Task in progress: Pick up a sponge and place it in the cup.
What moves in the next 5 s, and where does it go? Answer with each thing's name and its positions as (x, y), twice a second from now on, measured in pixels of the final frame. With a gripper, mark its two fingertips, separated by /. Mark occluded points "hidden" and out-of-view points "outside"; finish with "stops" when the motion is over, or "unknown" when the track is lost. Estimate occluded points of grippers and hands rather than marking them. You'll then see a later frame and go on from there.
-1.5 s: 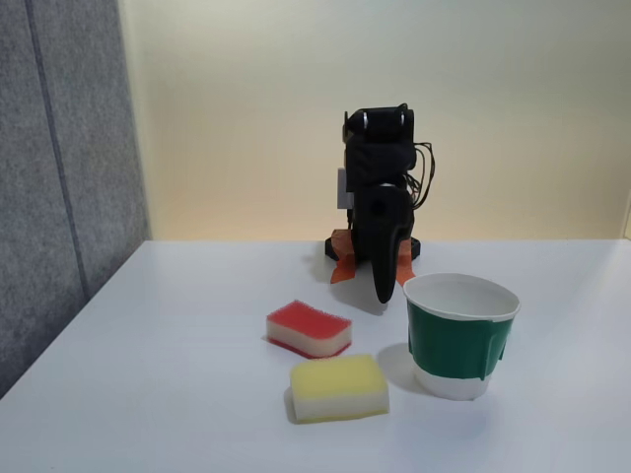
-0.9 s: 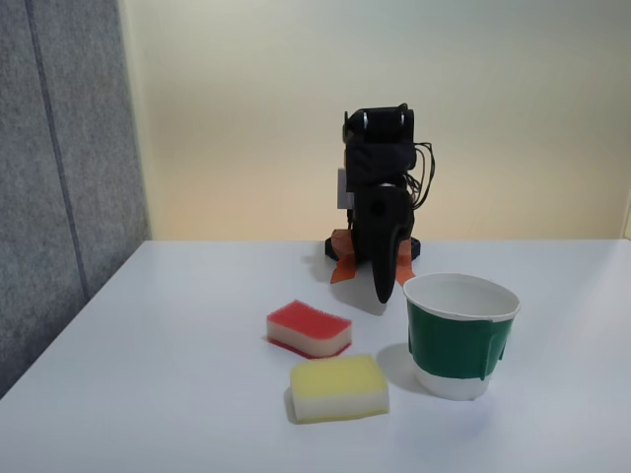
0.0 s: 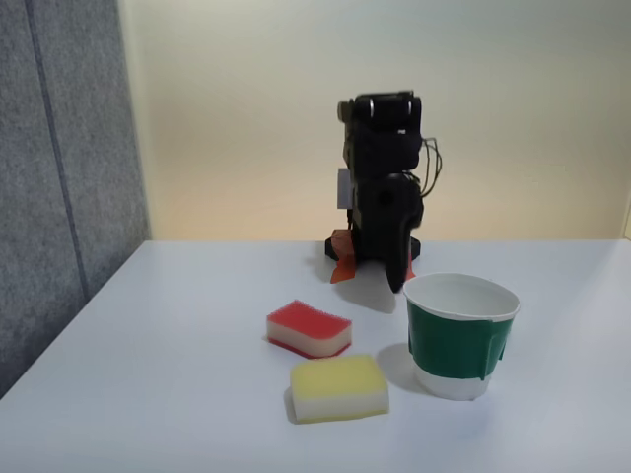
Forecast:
red and white sponge: (309, 330) (309, 330) (309, 330) (309, 330) (309, 330) (309, 330) (309, 330) (309, 330) (303, 332) (321, 297) (384, 225)
black robot gripper: (395, 291)/(395, 287) (364, 289)/(365, 286) (332, 287)/(334, 284) (307, 284)/(310, 281) (294, 287)/(298, 284) (296, 305)/(311, 293) (298, 323)/(332, 296) (292, 340)/(334, 308) (287, 347)/(317, 322) (316, 308)/(328, 293) (382, 236)/(385, 227)

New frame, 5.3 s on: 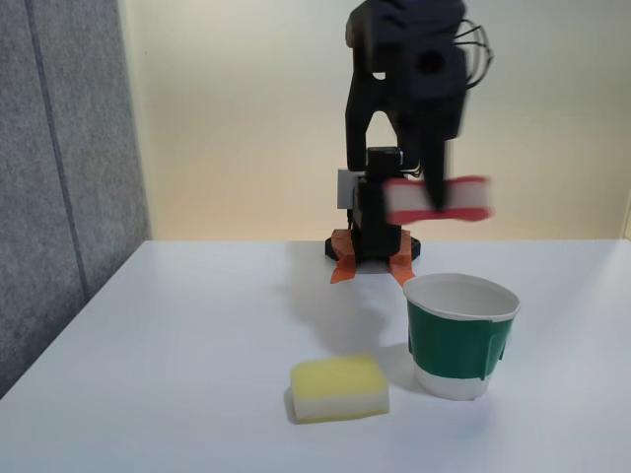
red and white sponge: (438, 200) (502, 252) (480, 254) (469, 264) (466, 281) (462, 298) stops
black robot gripper: (439, 210)/(434, 203) (505, 264)/(491, 253) (482, 265)/(471, 255) (462, 258)/(454, 250) (443, 246)/(438, 239) (425, 233)/(422, 229) (405, 285)/(404, 281) (393, 301)/(392, 297) stops

